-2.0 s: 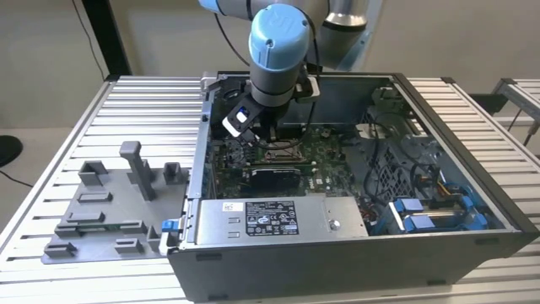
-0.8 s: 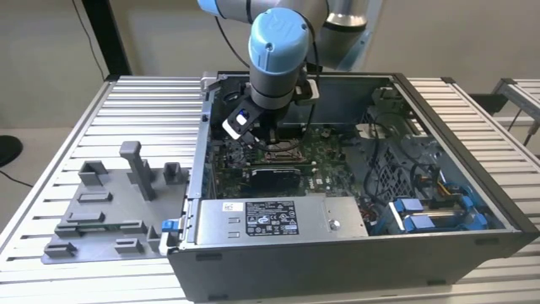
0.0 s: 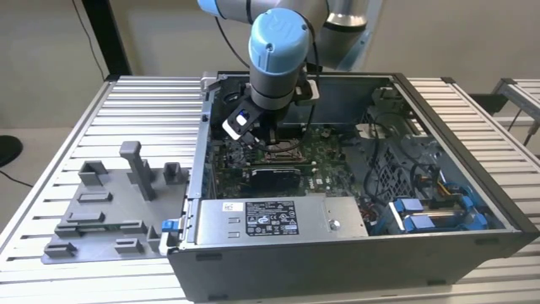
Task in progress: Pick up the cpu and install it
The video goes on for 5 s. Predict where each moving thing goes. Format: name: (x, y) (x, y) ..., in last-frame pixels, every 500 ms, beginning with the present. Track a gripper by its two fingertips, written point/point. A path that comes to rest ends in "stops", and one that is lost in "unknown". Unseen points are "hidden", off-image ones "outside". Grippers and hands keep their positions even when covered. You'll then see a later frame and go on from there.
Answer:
gripper: (264, 134)/(264, 134) (264, 134)/(264, 134) (264, 134)/(264, 134) (267, 134)/(267, 134) (270, 134)/(270, 134) (270, 134)/(270, 134) (272, 135)/(272, 135) stops

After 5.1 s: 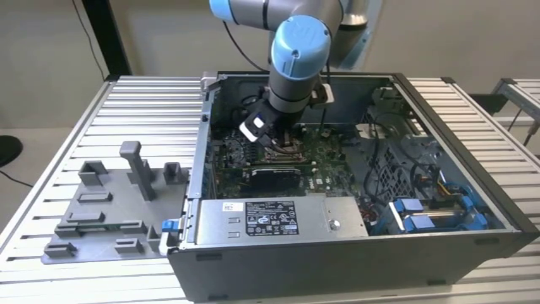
gripper: (276, 136)/(276, 136) (277, 137)/(277, 137) (278, 138)/(278, 138) (279, 138)/(279, 138) (279, 137)/(279, 137) (275, 131)/(275, 131) (266, 131)/(266, 131) (263, 131)/(263, 131) (263, 133)/(263, 133) stops

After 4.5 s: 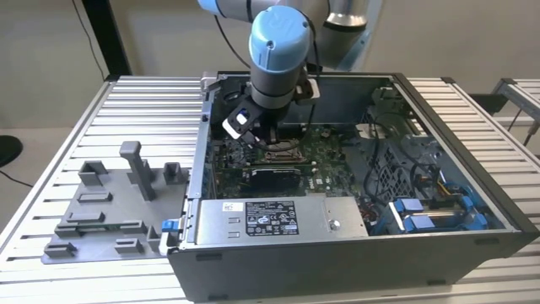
gripper: (264, 134)/(264, 134) (266, 135)/(266, 135) (268, 136)/(268, 136) (270, 136)/(270, 136) (272, 137)/(272, 137) stops

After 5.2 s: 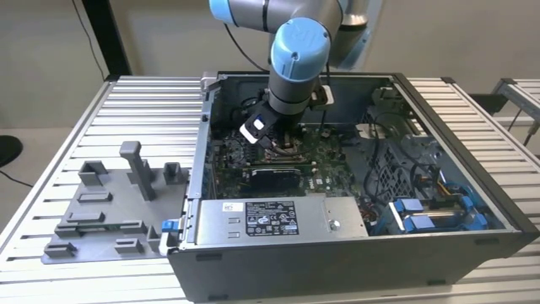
gripper: (276, 136)/(276, 136) (270, 130)/(270, 130) (264, 131)/(264, 131) (264, 133)/(264, 133) (264, 136)/(264, 136) (267, 137)/(267, 137) (270, 138)/(270, 138) stops

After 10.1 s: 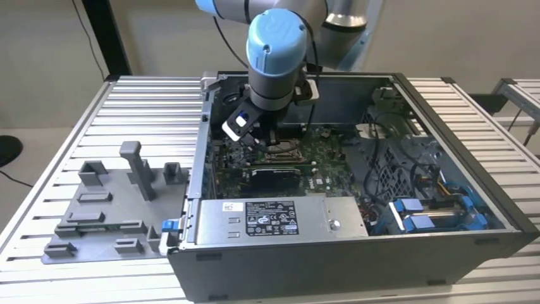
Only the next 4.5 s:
gripper: (264, 134)/(264, 134) (264, 135)/(264, 135) (266, 135)/(266, 135) (269, 136)/(269, 136) (271, 137)/(271, 137) (275, 137)/(275, 137) (278, 137)/(278, 137) (280, 137)/(280, 137) stops

